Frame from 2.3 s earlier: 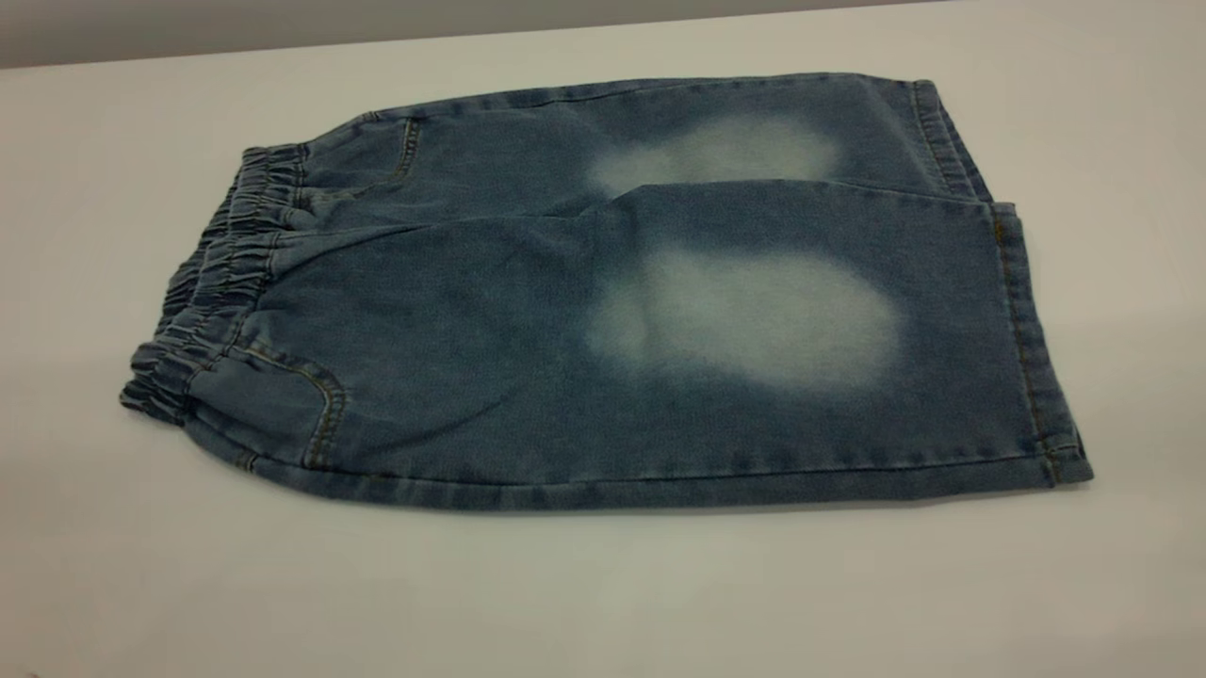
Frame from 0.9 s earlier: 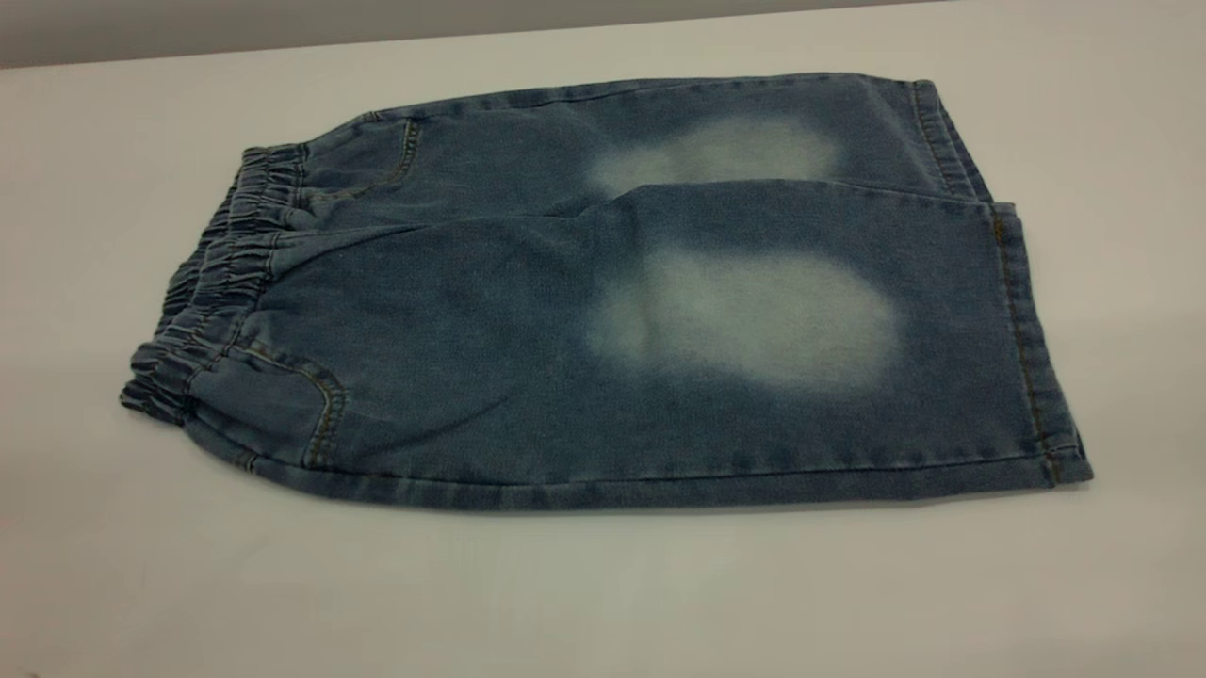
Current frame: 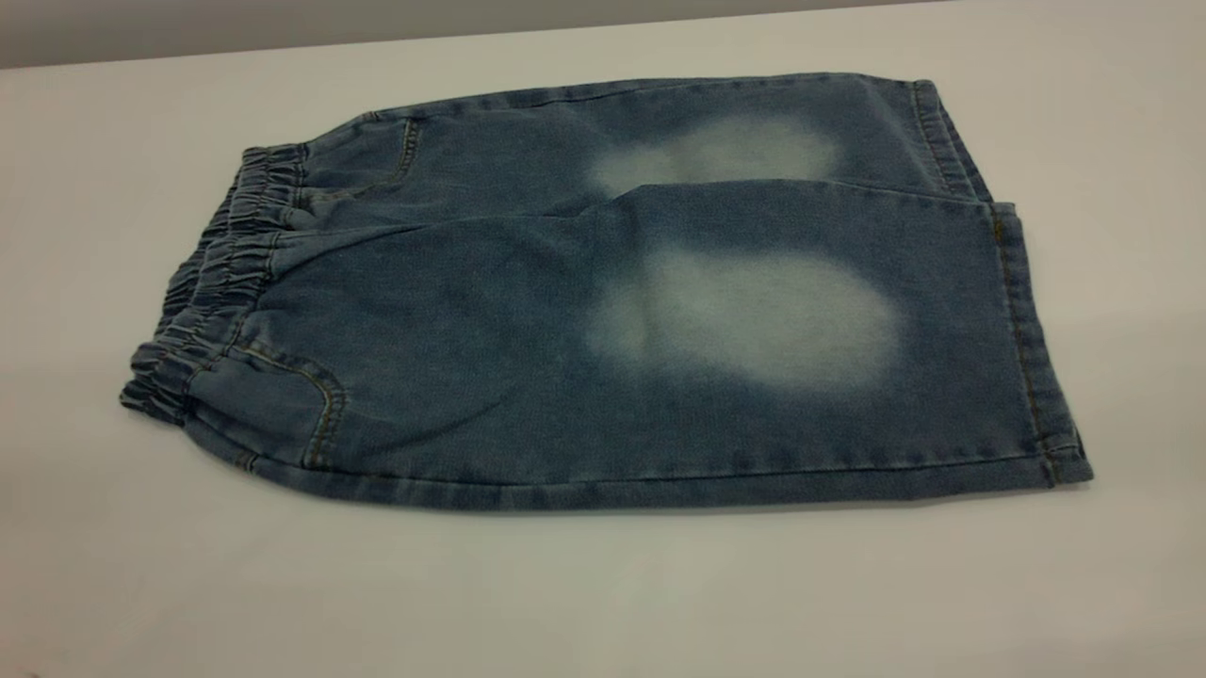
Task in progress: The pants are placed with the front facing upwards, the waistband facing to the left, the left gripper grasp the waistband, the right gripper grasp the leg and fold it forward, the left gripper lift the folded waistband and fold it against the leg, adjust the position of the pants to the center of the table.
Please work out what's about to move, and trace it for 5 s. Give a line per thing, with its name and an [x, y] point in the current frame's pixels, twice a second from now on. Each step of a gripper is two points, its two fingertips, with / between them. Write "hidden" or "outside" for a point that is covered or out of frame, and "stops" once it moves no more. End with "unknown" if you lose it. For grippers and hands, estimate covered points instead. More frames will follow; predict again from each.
left gripper: outside outside outside outside [55, 237]/[0, 267] [102, 290]/[12, 318] [172, 340]/[56, 363] [220, 352]/[109, 370] [222, 379]/[117, 392] [218, 386]/[148, 395] [184, 387]/[159, 393]

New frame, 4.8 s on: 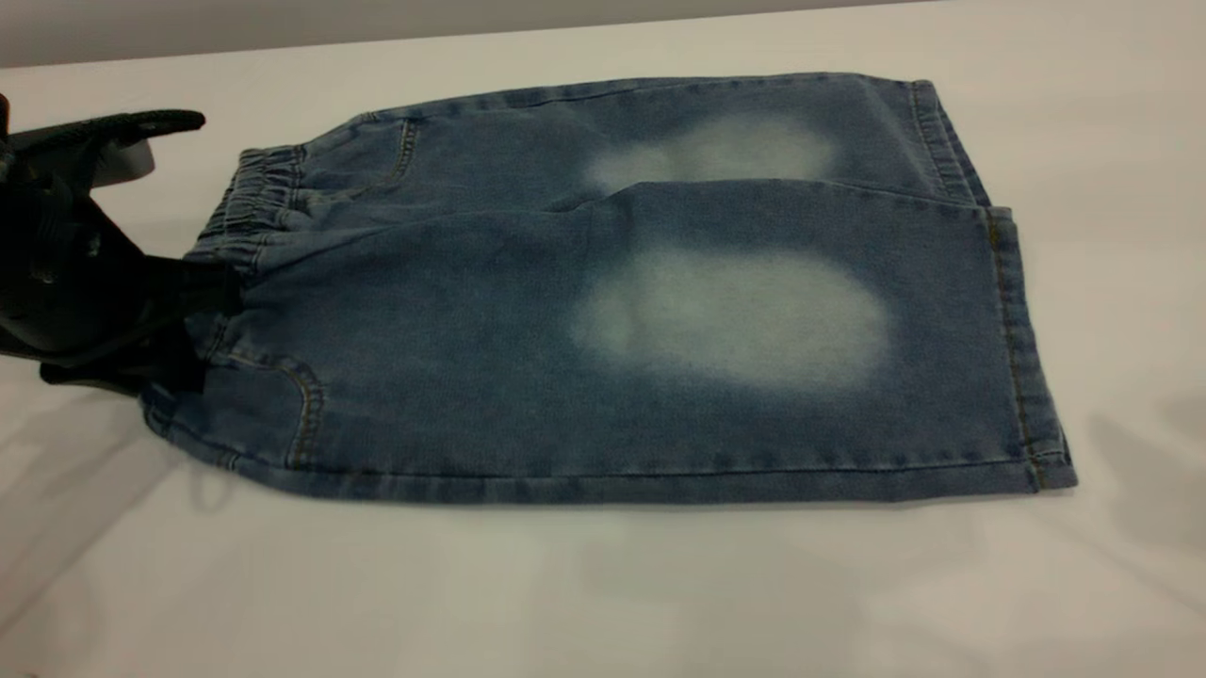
blue denim pants: [622, 299] [611, 302] [610, 301] [610, 301] [610, 301] [610, 301] [610, 301] [610, 302] [607, 302] [604, 303] [590, 303]
left gripper: [198, 392]/[170, 397] [178, 377]/[154, 383] [176, 368]/[154, 374] [177, 367]/[154, 373] [177, 367]/[154, 372] [177, 365]/[154, 370] [177, 363]/[154, 369] [177, 363]/[154, 369] [177, 362]/[154, 368] [176, 361]/[154, 367] [154, 345]/[132, 352]
right gripper: outside [1140, 235]/[1204, 283] [1083, 314]/[1168, 357] [1008, 417]/[1112, 454] [984, 433]/[1080, 468] [960, 399]/[1054, 444] [943, 385]/[1037, 434] [959, 405]/[1045, 443] [970, 430]/[1022, 455] [980, 452]/[1000, 465] [974, 405]/[995, 418]

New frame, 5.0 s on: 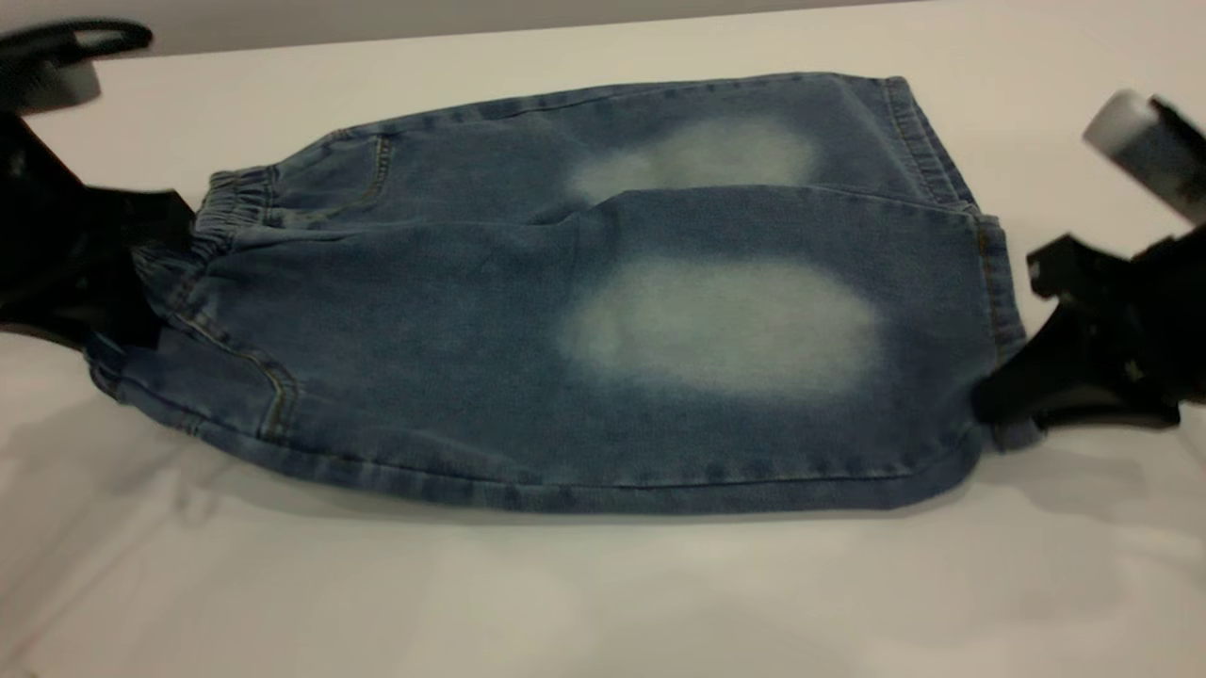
blue denim pants: [590, 303] [575, 256] [582, 197] [586, 170] [588, 166] [590, 159] [587, 137] [583, 114] [584, 103] [590, 95] [596, 88]
left gripper: [154, 345]/[132, 352] [150, 248]/[127, 257] [173, 178]/[152, 191] [196, 139]/[174, 152] [217, 119]/[193, 132] [239, 100]/[214, 113] [245, 69]/[222, 81] [248, 40]/[225, 52] [265, 34]/[243, 45] [287, 38]/[266, 48] [309, 41]/[288, 50]
right gripper: [974, 405]/[995, 418] [968, 222]/[987, 237] [951, 73]/[971, 85] outside outside outside outside outside outside outside [910, 8]/[929, 17]

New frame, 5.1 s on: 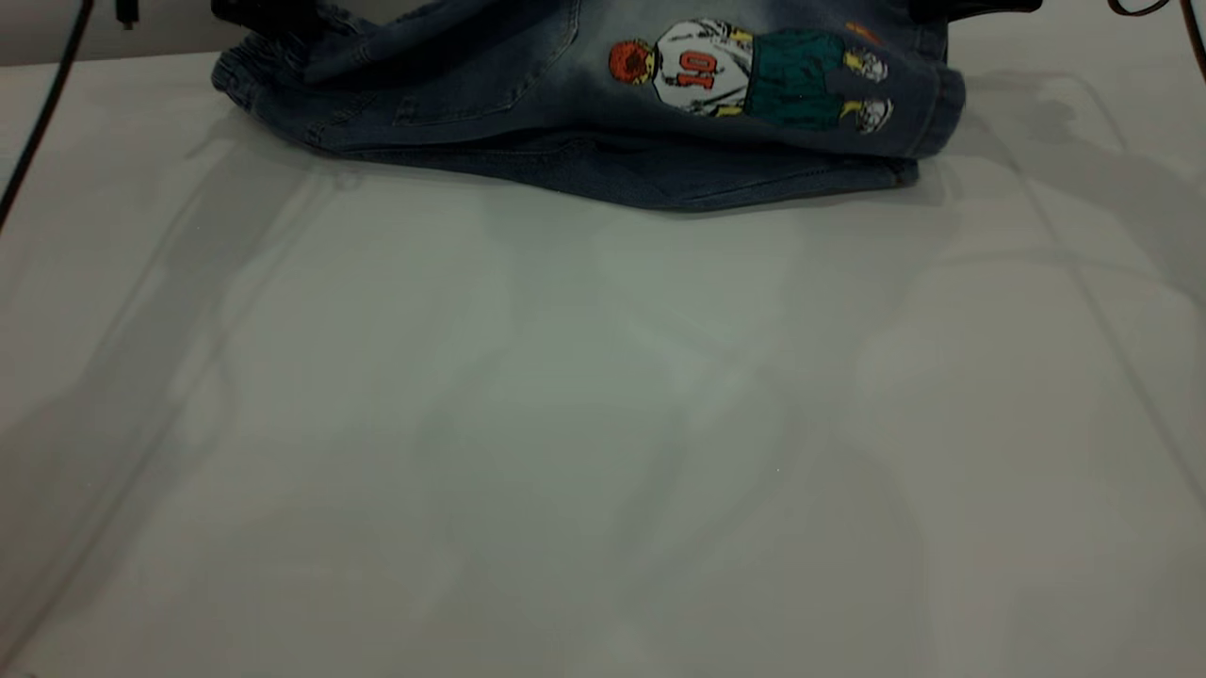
blue denim pants: [597, 87] [591, 89] [588, 90] [588, 89] [588, 89] [588, 89] [587, 90] [579, 96] [572, 102] [560, 110] [567, 115]
left gripper: [313, 41]/[292, 51] [311, 39]/[284, 43] [290, 36]/[247, 34] [252, 34]/[186, 25] [226, 36]/[143, 23] [260, 63]/[186, 61] [285, 85]/[222, 93] [265, 87]/[219, 94] [246, 90]/[216, 96] [252, 55]/[229, 60] outside
right gripper: [910, 8]/[929, 17] [900, 10]/[943, 20] [881, 13]/[934, 26] [856, 15]/[906, 37] [835, 17]/[882, 45] outside outside outside outside [665, 9]/[724, 15] [642, 67]/[701, 69]

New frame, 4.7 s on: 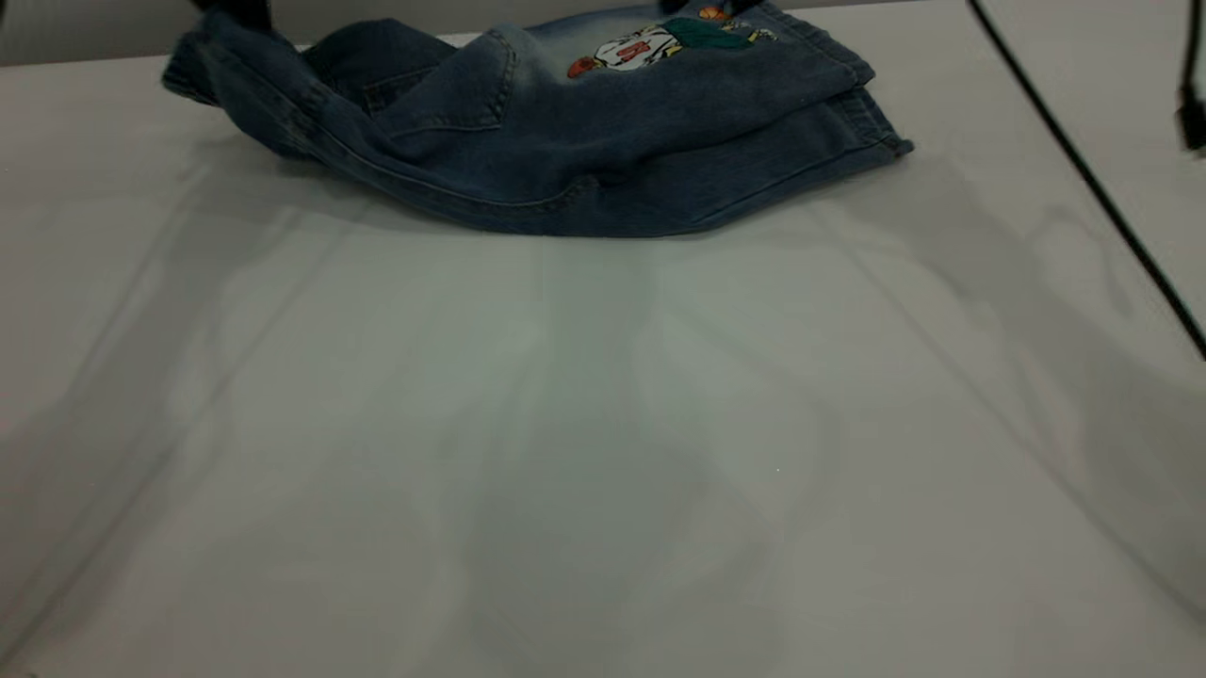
blue denim pants: [556, 115] [576, 114] [618, 105] [622, 109] [622, 109] [634, 111] [657, 119] [682, 128] [707, 137] [727, 145] [735, 152]
right gripper: [665, 9]/[724, 15] [623, 111]/[682, 111] [562, 190]/[620, 190] [471, 174]/[535, 170] [599, 51]/[661, 38] [723, 120]/[779, 104] outside outside outside outside outside

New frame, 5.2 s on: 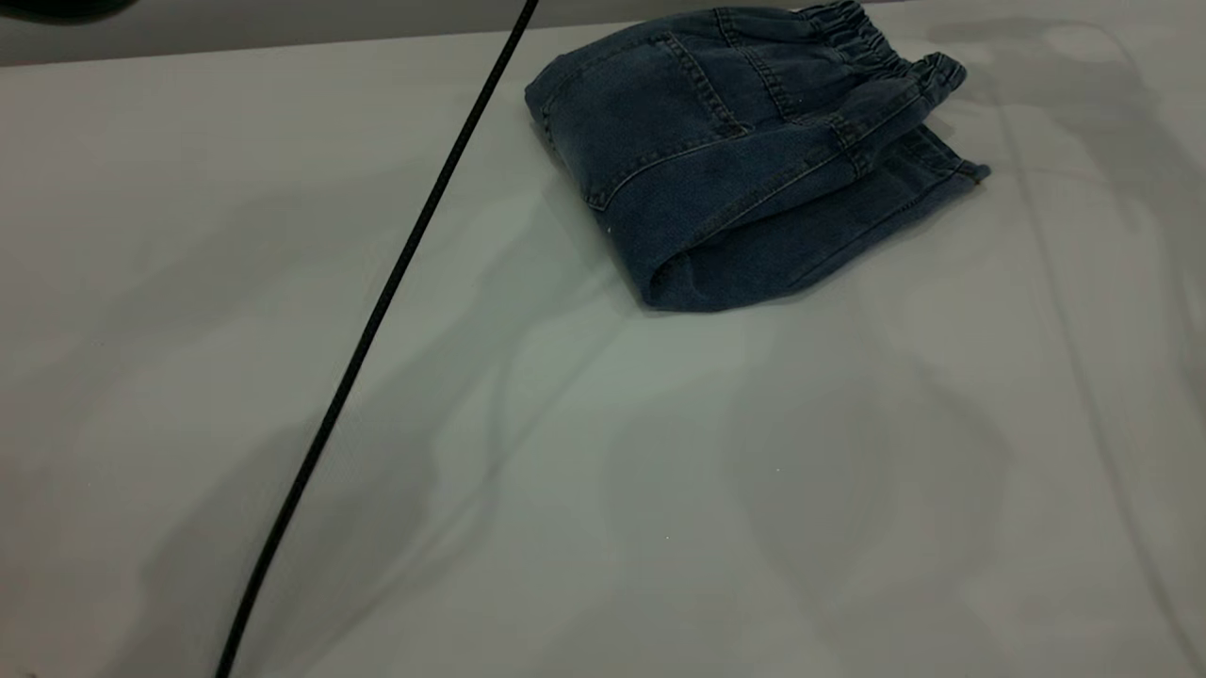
blue denim pants: [737, 154] [737, 154] [737, 156] [732, 173] [727, 190] stops
left gripper: outside [773, 89]/[692, 70] [761, 164]/[682, 149] [730, 191]/[678, 178] [699, 218]/[675, 207] [706, 165]/[682, 156] outside outside outside outside outside

